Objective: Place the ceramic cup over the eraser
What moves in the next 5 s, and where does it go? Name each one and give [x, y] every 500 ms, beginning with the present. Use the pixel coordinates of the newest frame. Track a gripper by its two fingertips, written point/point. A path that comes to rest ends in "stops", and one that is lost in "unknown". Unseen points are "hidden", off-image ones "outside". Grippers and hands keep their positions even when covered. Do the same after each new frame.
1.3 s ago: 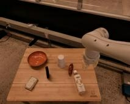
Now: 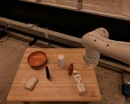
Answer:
robot's right gripper: [83, 70]/[94, 66] [83, 70]/[94, 66] [83, 70]/[93, 66] [72, 65]/[82, 60] [63, 62]/[71, 58] [61, 62]/[72, 55] [59, 62]/[69, 55] [57, 62]/[67, 56] [56, 62]/[66, 56] [58, 62]/[63, 58] [60, 60]/[61, 60]

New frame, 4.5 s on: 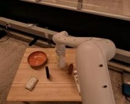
white ceramic cup: [61, 62] [61, 62] [61, 62] [57, 65] [51, 68] [49, 66] [49, 66] [48, 67] [47, 68] [47, 69] [48, 69]
robot's right gripper: [58, 62]/[63, 58] [60, 60]/[61, 60] [61, 59]/[62, 59] [59, 61]/[60, 60] [50, 66]/[51, 65] [48, 63]/[49, 63] [48, 63]/[48, 62] [47, 64]/[48, 63] [46, 65]/[46, 64] [43, 69]/[47, 62] [44, 72]/[49, 62]

